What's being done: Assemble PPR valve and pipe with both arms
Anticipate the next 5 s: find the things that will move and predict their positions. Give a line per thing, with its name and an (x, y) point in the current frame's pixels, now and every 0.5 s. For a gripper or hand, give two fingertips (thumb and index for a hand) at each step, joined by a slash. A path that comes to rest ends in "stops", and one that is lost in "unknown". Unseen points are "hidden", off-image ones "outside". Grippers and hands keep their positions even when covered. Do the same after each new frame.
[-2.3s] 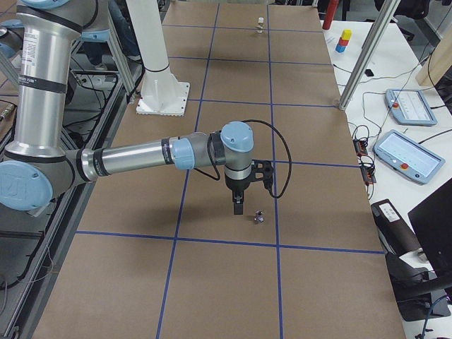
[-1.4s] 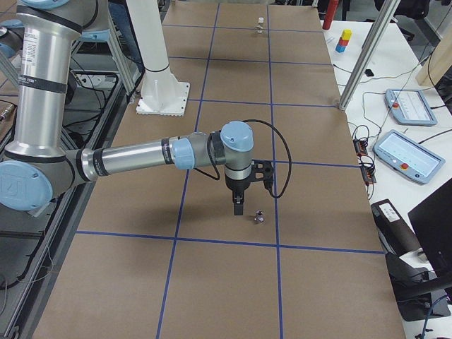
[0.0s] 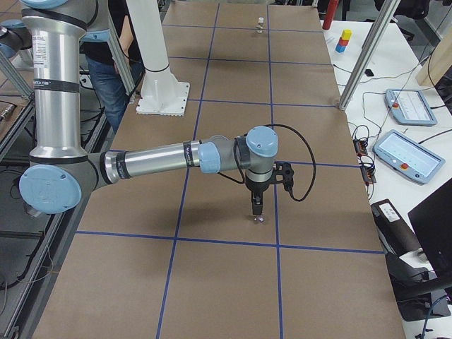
hand on the left: (116, 69)/(119, 73) (99, 108)/(104, 114) (85, 143)/(90, 150) outside outside outside outside (77, 210)/(85, 216) (76, 210)/(83, 217) (75, 209)/(79, 215) (73, 208)/(76, 213)
robot's left gripper: outside outside (256, 5)/(253, 11) (259, 11)/(256, 17) (262, 15)/(259, 20) stops
robot's right gripper: (254, 190)/(256, 212) (254, 188)/(255, 211) (253, 186)/(255, 209) (254, 184)/(256, 206) (253, 182)/(256, 204) stops

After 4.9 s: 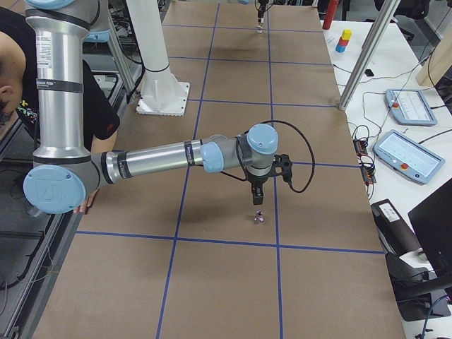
white PPR valve: (260, 25) (261, 25) (262, 31) (262, 39) (262, 52) (262, 70) (263, 87) (261, 92) (259, 93) stops
robot's left gripper: (261, 17)/(259, 21) (262, 18)/(261, 20) (268, 11)/(267, 13) (266, 22)/(267, 25) (257, 47)/(259, 50) (259, 69)/(262, 72) (262, 82)/(266, 86) (260, 86)/(263, 90) stops

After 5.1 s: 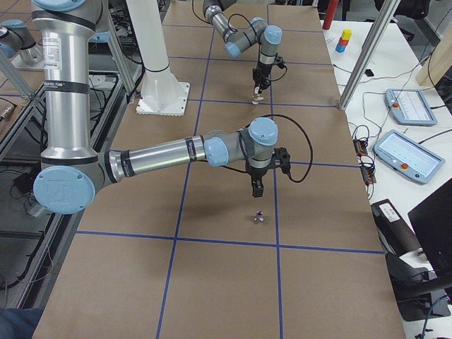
robot's left gripper: (257, 89)/(260, 92) (256, 89)/(259, 93) (255, 87)/(261, 94) (253, 75)/(261, 83) (248, 53)/(252, 60) stops
robot's right gripper: (252, 174)/(255, 194) (252, 172)/(255, 193) (252, 172)/(255, 192) (257, 176)/(260, 196) (269, 196)/(272, 215) (267, 200)/(268, 220) (257, 203)/(256, 222) (257, 205)/(256, 223) (260, 205)/(259, 222) stops

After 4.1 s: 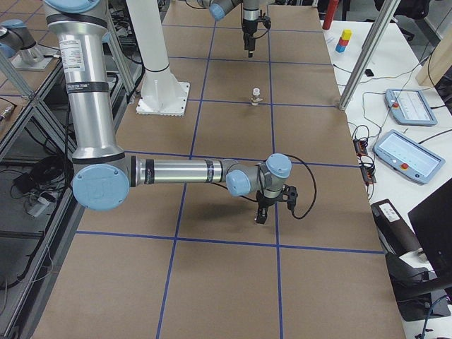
small metal pipe fitting: (259, 217) (259, 217) (259, 218) (261, 208) (266, 173) (272, 138) (270, 106) (257, 86) stops
hand on the right: outside outside outside outside outside outside outside (6, 322)/(9, 328) (40, 258)/(42, 264) (75, 192)/(76, 198) (101, 143)/(101, 150)
robot's left gripper: (247, 50)/(250, 57) (247, 50)/(251, 57) (247, 50)/(251, 57) (247, 50)/(251, 57) (248, 49)/(251, 56) (247, 41)/(247, 49) (251, 27)/(248, 35) (253, 21)/(250, 29) stops
robot's right gripper: (260, 205)/(259, 222) (260, 207)/(259, 220) (260, 208)/(259, 220) (260, 210)/(260, 216) (274, 185)/(274, 190) (286, 138)/(285, 142) (270, 96)/(268, 100) (258, 81)/(257, 85) stops

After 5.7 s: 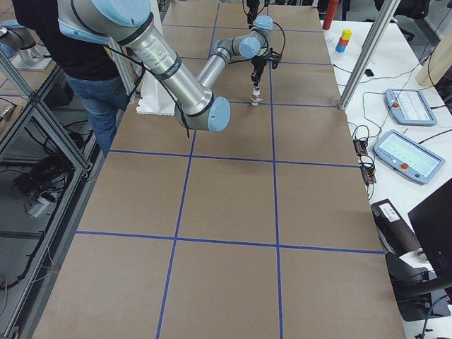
robot's left gripper: (254, 20)/(251, 28) (254, 20)/(251, 28) (254, 20)/(251, 28) (254, 20)/(251, 28) (254, 20)/(250, 28) (253, 20)/(250, 28) (253, 20)/(250, 28) (253, 21)/(250, 28) (254, 21)/(251, 28) (254, 19)/(250, 27) (254, 11)/(250, 17)
robot's right gripper: (257, 83)/(255, 86) (257, 84)/(256, 87) (257, 85)/(255, 88) (256, 85)/(254, 88) (256, 85)/(254, 88) (257, 86)/(255, 89) (257, 85)/(255, 89) (259, 81)/(254, 90) (262, 78)/(256, 88) (259, 90)/(255, 103) (260, 121)/(259, 136)

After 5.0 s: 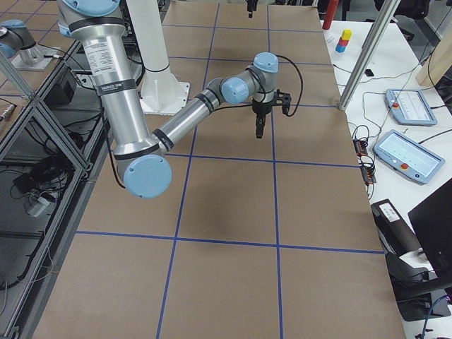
robot's left gripper: (254, 11)/(250, 17) (255, 3)/(251, 10) (257, 1)/(253, 7) outside/(253, 5) outside/(253, 3) outside/(253, 3) outside/(254, 1) stops
robot's right gripper: (260, 122)/(259, 137) (255, 157)/(257, 176) (249, 168)/(251, 189) (248, 171)/(249, 192) (248, 174)/(250, 196) stops

